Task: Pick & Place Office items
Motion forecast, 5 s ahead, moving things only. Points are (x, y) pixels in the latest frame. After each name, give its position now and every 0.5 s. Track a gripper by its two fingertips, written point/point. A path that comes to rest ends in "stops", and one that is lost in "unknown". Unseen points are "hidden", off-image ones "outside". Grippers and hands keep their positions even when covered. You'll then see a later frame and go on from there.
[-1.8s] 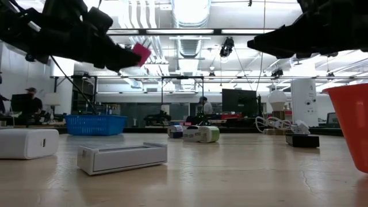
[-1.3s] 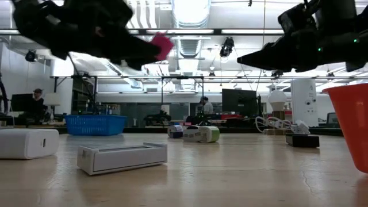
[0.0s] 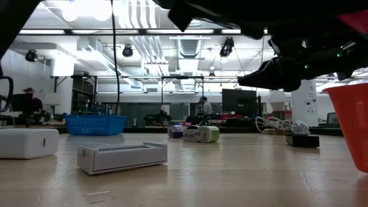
pink sticky note pad: (359, 20) hidden (365, 55) (365, 55) (365, 55) (365, 56) hidden hidden hidden hidden hidden
robot's left gripper: outside outside outside outside outside outside (362, 45)/(349, 34) (259, 29)/(252, 24) (176, 50)/(171, 46) (153, 70)/(150, 69) (151, 75)/(150, 75)
robot's right gripper: (238, 84)/(237, 83) (238, 85)/(237, 83) (237, 85)/(237, 83) (237, 85)/(237, 83) (237, 85)/(237, 83) (237, 85)/(237, 83) (238, 88)/(238, 86) (245, 101)/(242, 99) (256, 100)/(245, 102) (286, 90)/(268, 95) (312, 124)/(287, 122)

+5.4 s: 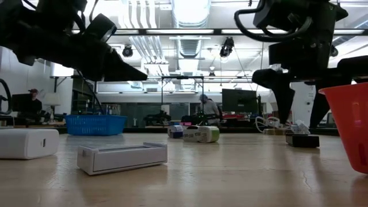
black rectangular box: (302, 141) (302, 141) (302, 141) (302, 141) (301, 141) (301, 141) (292, 139) (267, 135) (233, 108) (198, 76) (179, 67)
robot's left gripper: (146, 77)/(147, 78) (133, 70)/(133, 69) (126, 70)/(125, 68) (125, 72)/(124, 70) (125, 72)/(124, 70) (125, 72)/(124, 71) (125, 72)/(124, 71) (125, 72)/(124, 71) (126, 67)/(125, 63) (131, 55)/(132, 45) (138, 57)/(140, 44)
robot's right gripper: (313, 127)/(285, 124) (316, 128)/(287, 124) (291, 124)/(264, 116) (327, 139)/(285, 132) (316, 145)/(276, 137) (321, 149)/(284, 143) (315, 149)/(298, 147) (275, 140)/(264, 136) (230, 114)/(225, 108) (198, 79)/(198, 72) (179, 71)/(179, 64)

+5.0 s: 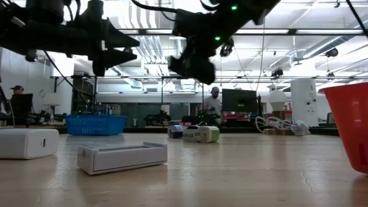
black rectangular box: (179, 67) (158, 74) (155, 69) (155, 69) (155, 69) (155, 70) (154, 75) (139, 80) (125, 85) (111, 98) (103, 106)
robot's left gripper: (138, 57)/(140, 44) (146, 71)/(150, 61) (148, 73)/(153, 63) (149, 70)/(151, 66) (149, 69)/(150, 67) (149, 70)/(150, 68) (148, 74)/(149, 72) (140, 79)/(142, 78) (121, 84)/(123, 83) (110, 96)/(111, 96) (97, 109)/(99, 109)
robot's right gripper: (179, 71)/(179, 64) (159, 77)/(160, 70) (153, 72)/(154, 65) (154, 72)/(154, 65) (153, 72)/(154, 64) (153, 73)/(154, 64) (156, 82)/(159, 64) (165, 92)/(168, 75) (199, 78)/(203, 64) (232, 75)/(235, 64) (243, 75)/(244, 64)

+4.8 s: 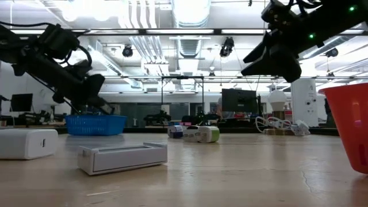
robot's left gripper: (100, 105)/(102, 105) (92, 115)/(94, 115) (92, 118)/(94, 118) (91, 119)/(95, 119) (94, 114)/(98, 114) (121, 97)/(123, 95) (148, 108)/(148, 106) (182, 105)/(182, 103) (181, 116)/(180, 116) (185, 113)/(185, 111) (186, 117)/(188, 116)

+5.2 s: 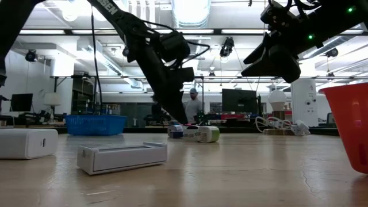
small dark blue box: (181, 135) (181, 135) (181, 135) (183, 124) (188, 92) (182, 75) (169, 82) (137, 92) (116, 96) (112, 102) (106, 106)
robot's left gripper: (184, 123)/(186, 124) (185, 138)/(186, 141) (182, 140)/(184, 141) (183, 130)/(185, 130) (194, 85)/(194, 83) (190, 70)/(190, 68) (166, 82)/(173, 81) (140, 90)/(148, 89) (114, 94)/(121, 93) (115, 102)/(122, 102) (109, 101)/(115, 102)

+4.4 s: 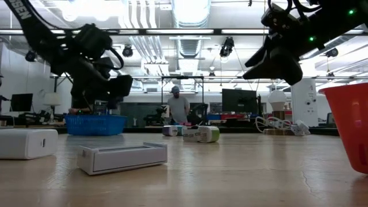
small dark blue box: (113, 101) (108, 105) (104, 107) hidden hidden hidden hidden hidden hidden hidden hidden
robot's left gripper: (115, 101)/(123, 101) (109, 98)/(116, 100) (107, 112)/(114, 113) (106, 122)/(112, 124) (108, 122)/(113, 123) (108, 119)/(116, 121) (111, 112)/(119, 114) (118, 96)/(122, 93) (96, 80)/(79, 72) (96, 102)/(86, 90) (109, 95)/(101, 71)

